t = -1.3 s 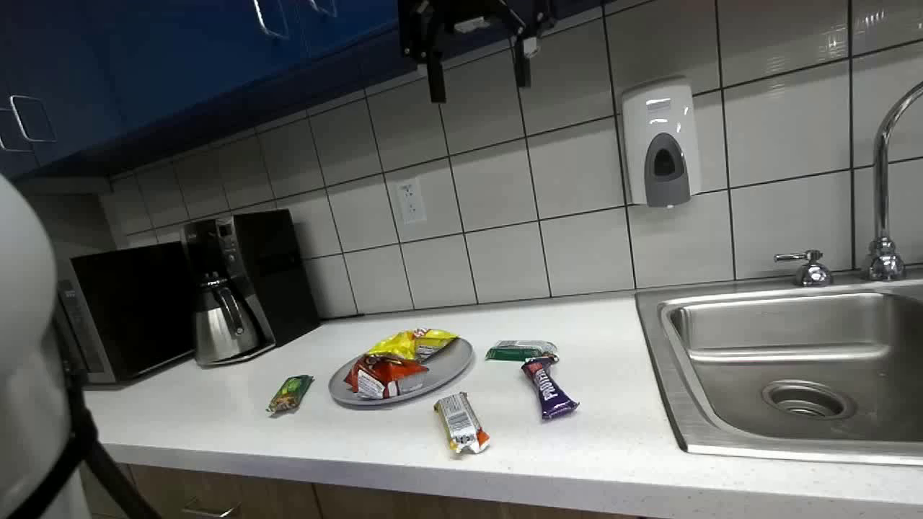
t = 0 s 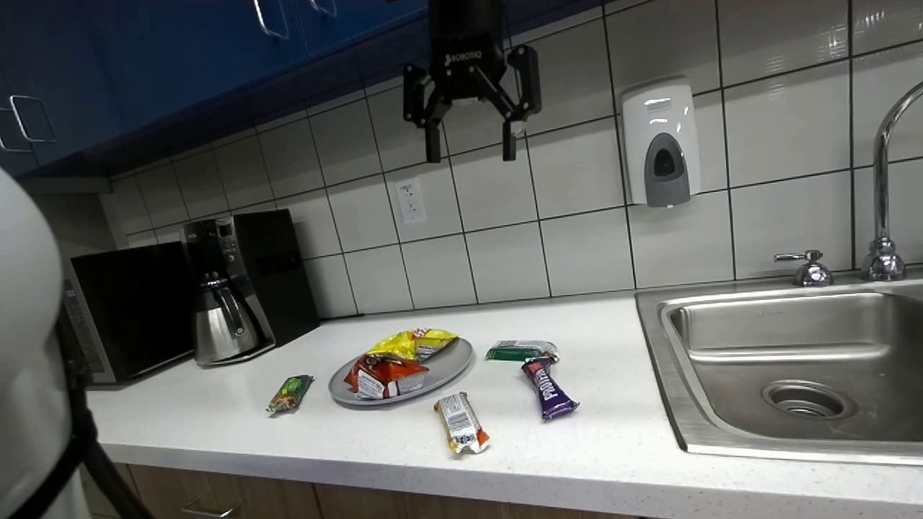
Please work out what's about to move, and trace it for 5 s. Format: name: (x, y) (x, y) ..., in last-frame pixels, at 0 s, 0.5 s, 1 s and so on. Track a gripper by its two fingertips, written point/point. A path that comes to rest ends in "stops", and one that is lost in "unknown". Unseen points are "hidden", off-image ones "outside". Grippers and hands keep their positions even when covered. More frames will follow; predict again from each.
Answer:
gripper: (511, 162)/(439, 165) (490, 204)/(425, 202) (471, 238)/(412, 233) (448, 266)/(392, 261) (436, 290)/(382, 285) (429, 297)/(379, 291) (430, 300)/(383, 294) (433, 310)/(391, 303) stops

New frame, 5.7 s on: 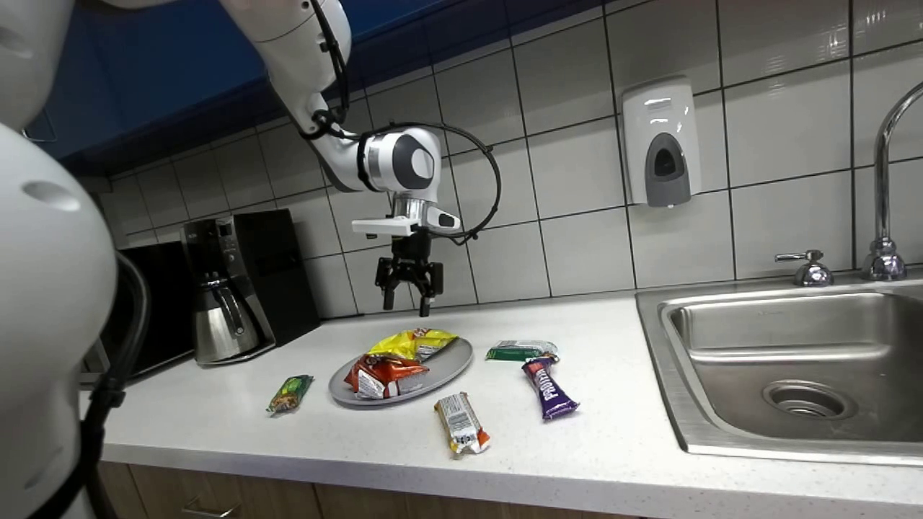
yellow chip bag: (412, 346) (412, 346) (412, 346) (412, 346) (412, 346) (412, 346) (412, 344) (410, 340) (403, 329) (397, 320) (395, 322)
gripper: (424, 316)/(389, 310) (406, 321)/(375, 316) (409, 323)/(385, 319) (415, 326)/(397, 321) (410, 331)/(396, 325) (412, 338)/(401, 334) (410, 339)/(406, 338) (409, 337)/(409, 337) (400, 323)/(400, 323) (392, 316)/(392, 316) (390, 317)/(390, 317)

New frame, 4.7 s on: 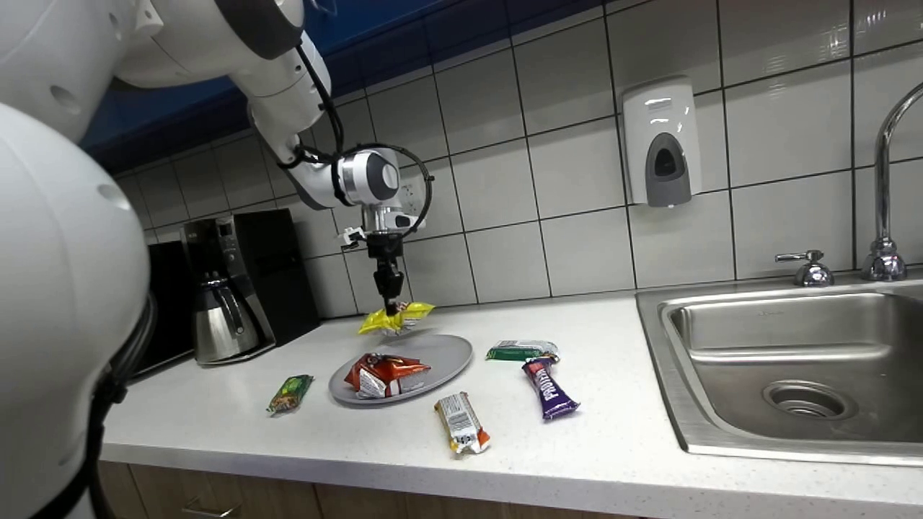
gripper: (392, 314)/(392, 314) (391, 319)/(391, 319) (397, 320)/(391, 319) (400, 312)/(386, 308) (398, 303)/(381, 299) (392, 296)/(373, 293) (388, 294)/(368, 293) (393, 307)/(372, 306) (394, 319)/(373, 318) stops

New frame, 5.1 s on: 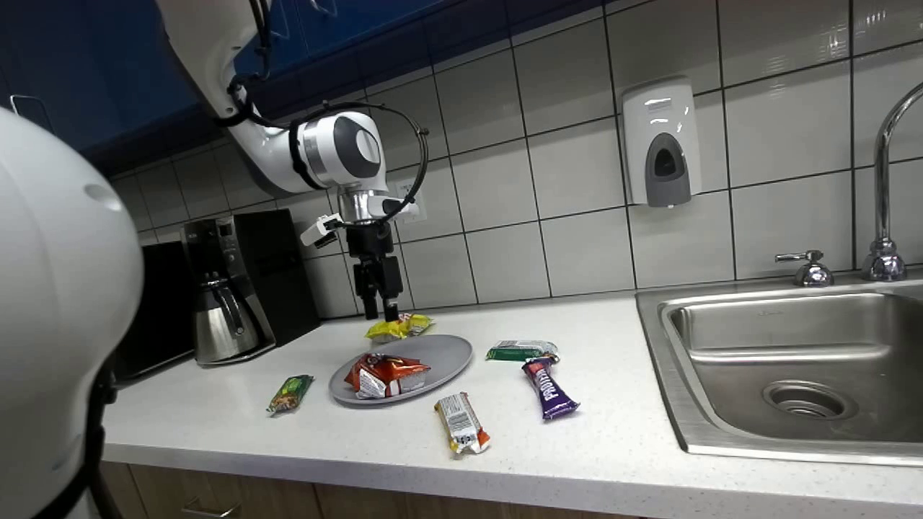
red chip bag: (384, 376) (384, 376) (384, 376) (384, 376) (384, 376) (384, 376) (384, 376) (385, 376) (384, 373) (380, 360) (371, 340)
gripper: (394, 320)/(372, 319) (390, 320)/(369, 319) (390, 311)/(376, 308) (385, 321)/(376, 316) (374, 337)/(368, 327) (377, 353)/(373, 340) (378, 358)/(375, 344) (378, 362)/(376, 351) (379, 359)/(378, 357) (376, 348)/(376, 348) (366, 324)/(366, 323)

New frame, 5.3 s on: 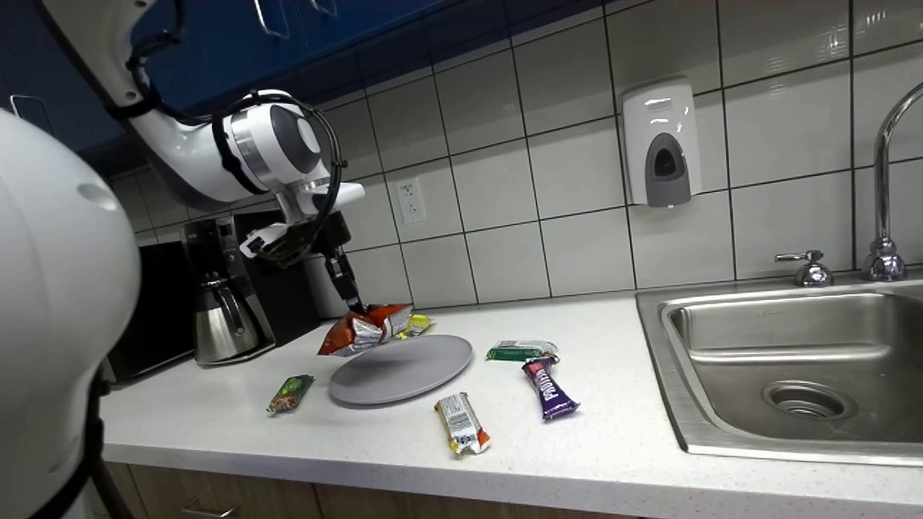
red chip bag: (365, 329) (360, 321) (354, 315) (340, 318) (336, 329) (334, 342) stops
gripper: (360, 314)/(360, 314) (357, 303)/(357, 303) (352, 300)/(352, 300) (336, 304)/(336, 303) (334, 314)/(334, 314) (332, 327)/(332, 327) (335, 332)/(333, 331) (329, 324)/(316, 317) (308, 300)/(285, 294) (299, 299)/(268, 298) (303, 303)/(268, 304)

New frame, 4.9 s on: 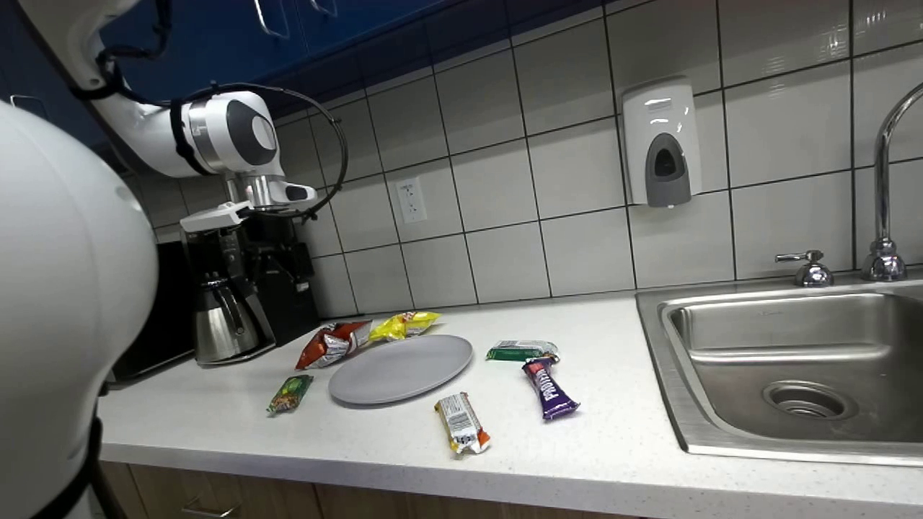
gripper: (303, 303)/(268, 303) (303, 303)/(268, 304) (301, 308)/(264, 310) (301, 324)/(259, 328) (306, 342)/(260, 347) (311, 360)/(263, 366) (315, 373)/(267, 382) (315, 379)/(266, 388) (311, 382)/(273, 390) (302, 386)/(283, 390) (302, 379)/(283, 382)

